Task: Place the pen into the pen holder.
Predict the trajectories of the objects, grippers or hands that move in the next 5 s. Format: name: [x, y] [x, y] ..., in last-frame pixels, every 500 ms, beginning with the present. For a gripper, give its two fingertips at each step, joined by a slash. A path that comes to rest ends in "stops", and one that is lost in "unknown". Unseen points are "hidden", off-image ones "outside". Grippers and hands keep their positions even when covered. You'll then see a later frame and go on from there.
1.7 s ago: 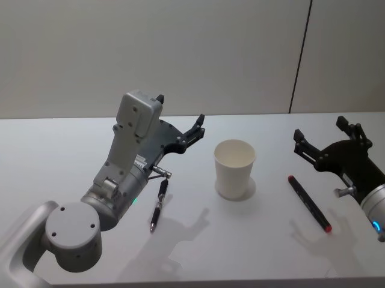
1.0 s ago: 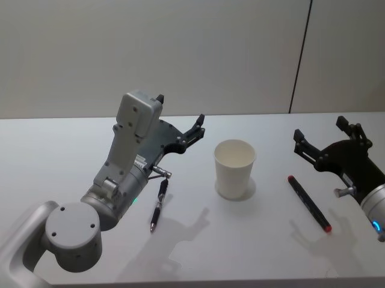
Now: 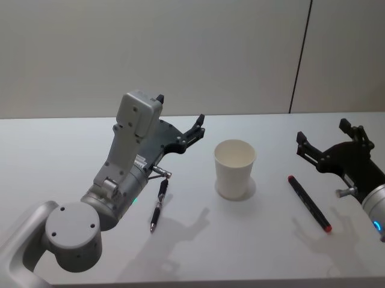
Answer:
black marker with red ends: [310, 203] [310, 203] [310, 203] [310, 203] [310, 203] [310, 203] [310, 203] [310, 203] [305, 204] [306, 199] [303, 173]
robot's right gripper: [299, 136]/[340, 123] [308, 143]/[349, 132] [310, 163]/[348, 153] [306, 180]/[342, 171] [300, 190]/[334, 182] [293, 195]/[327, 187] [289, 198]/[322, 190] [290, 201]/[312, 195] [298, 200]/[304, 198] [299, 195]/[305, 194] [298, 174]/[305, 172]

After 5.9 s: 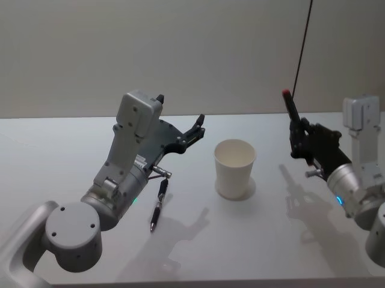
black marker with red ends: [298, 125] [278, 97] [255, 95] [239, 98] [234, 109] [232, 122] [230, 155] [227, 160] stops
robot's right gripper: [292, 123]/[299, 121] [271, 96]/[278, 93] [245, 89]/[252, 86] [234, 99]/[241, 96] [229, 108]/[235, 105] [226, 113]/[232, 110] [217, 116]/[236, 106] [213, 117]/[245, 102] [231, 106]/[265, 94] [272, 97]/[310, 90] [298, 104]/[339, 99]

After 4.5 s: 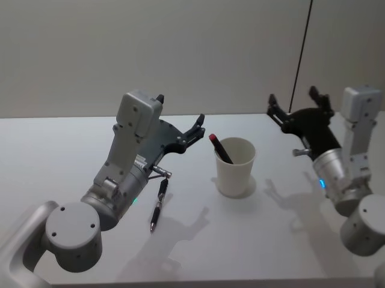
robot's left gripper: [160, 101]/[198, 121] [160, 101]/[198, 121] [160, 101]/[198, 121] [160, 101]/[198, 121] [153, 112]/[192, 128] [143, 136]/[180, 145] [141, 165]/[177, 170] [139, 186]/[174, 191] [133, 197]/[168, 201] [131, 205]/[165, 210] [136, 210]/[161, 214]
robot's right gripper: [272, 97]/[310, 90] [298, 104]/[339, 99] [315, 114]/[358, 109] [322, 119]/[365, 115] [324, 120]/[367, 117] stops

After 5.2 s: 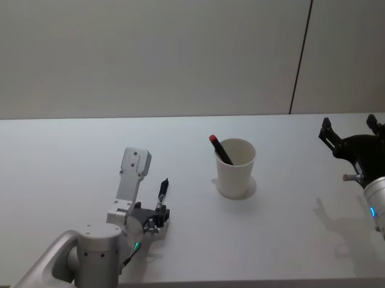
black and silver ballpoint pen: [159, 205] [161, 204] [162, 204] [160, 195] [154, 174] [147, 152] [149, 150] [151, 147] [152, 141] [155, 133] [163, 125]
robot's left gripper: [138, 211]/[161, 214] [143, 212]/[161, 215] [154, 212]/[160, 213] [155, 207]/[161, 208] [147, 184]/[153, 186] [138, 160]/[144, 161] [141, 161]/[147, 163] [146, 159]/[151, 161] [142, 150]/[147, 153] [144, 142]/[149, 145] [151, 135]/[156, 138]

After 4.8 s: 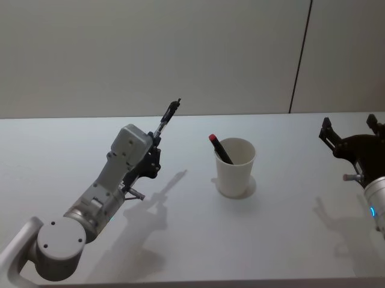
black and silver ballpoint pen: [159, 129] [168, 119] [184, 110] [192, 105] [197, 102] stops
robot's left gripper: [148, 138]/[153, 142] [155, 129]/[160, 132] [171, 120]/[176, 123] [180, 114]/[185, 119] [182, 113]/[187, 117] stops
robot's right gripper: [325, 121]/[368, 118] [325, 121]/[368, 118] [325, 121]/[368, 117] [325, 121]/[368, 117] [322, 120]/[365, 116] [303, 116]/[344, 110] [276, 112]/[313, 103] [247, 102]/[277, 94] [229, 84]/[251, 80] [213, 78]/[234, 78] [198, 84]/[220, 84]

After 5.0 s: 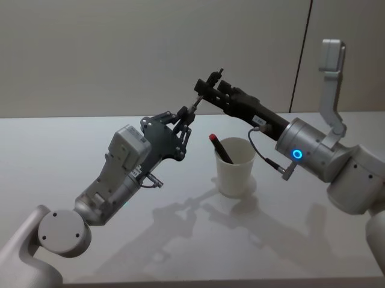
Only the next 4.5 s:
black and silver ballpoint pen: [198, 101] [198, 101] [197, 101] [198, 99] [199, 96] [205, 93] [217, 93] [233, 96] [248, 98] [247, 143]
robot's left gripper: [183, 112]/[188, 116] [183, 112]/[189, 116] [183, 112]/[189, 116] [182, 110]/[191, 117] [175, 103]/[200, 123] [170, 99]/[204, 127] stops
robot's right gripper: [198, 84]/[220, 84] [194, 83]/[211, 83] [200, 77]/[207, 78] [204, 74]/[208, 74] [205, 71]/[208, 71] [209, 67]/[213, 67] [223, 65]/[228, 64] [244, 64]/[249, 62] [249, 74]/[254, 73] [238, 86]/[247, 83]

